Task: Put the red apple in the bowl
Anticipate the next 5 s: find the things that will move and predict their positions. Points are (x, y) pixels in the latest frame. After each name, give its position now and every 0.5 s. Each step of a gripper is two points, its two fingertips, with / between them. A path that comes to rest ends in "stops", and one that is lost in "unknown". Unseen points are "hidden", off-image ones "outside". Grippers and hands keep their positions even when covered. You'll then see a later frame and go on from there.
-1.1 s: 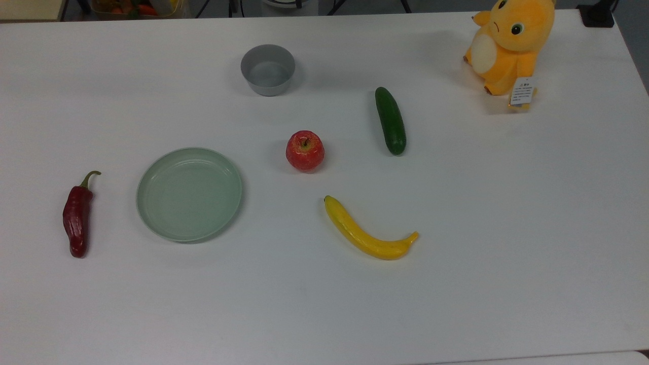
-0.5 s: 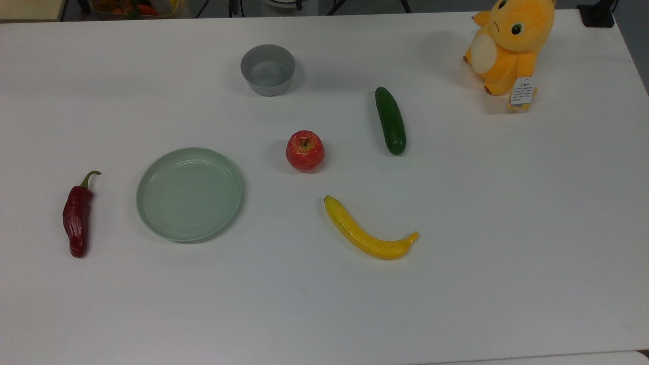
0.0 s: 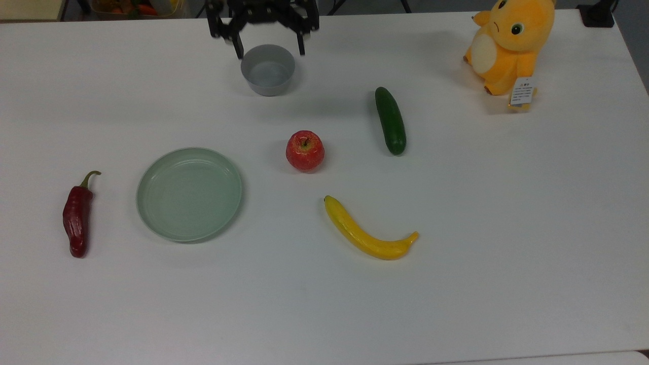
red apple: (305, 151) (305, 151) (305, 151) (305, 151) (305, 151) (304, 151) (303, 151) (298, 118) (291, 66) (269, 24) (271, 41)
gripper: (244, 55)/(299, 51) (273, 108)/(325, 103) (280, 127)/(328, 120) (279, 144)/(323, 136) (285, 154)/(326, 145) (283, 156)/(324, 146) (286, 156)/(318, 149) (279, 136)/(313, 129) (269, 66)/(307, 61) (247, 23)/(284, 20) (252, 41)/(286, 39)

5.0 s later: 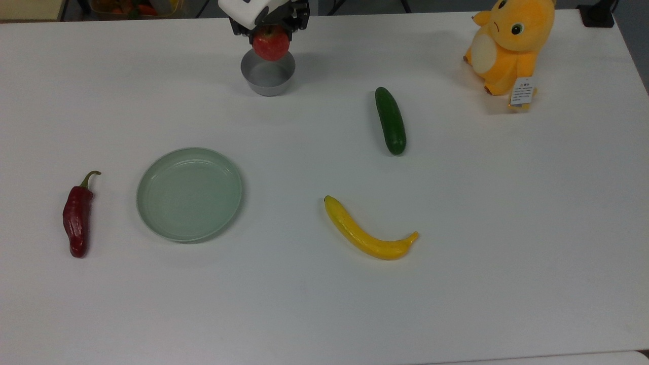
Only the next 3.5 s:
red apple: (271, 41) (270, 61) stops
gripper: (252, 41)/(286, 38) (252, 64)/(284, 61) (253, 68)/(284, 66) (247, 67)/(287, 66) (235, 35)/(283, 39) outside (252, 14)/(308, 17) (248, 36)/(305, 37)

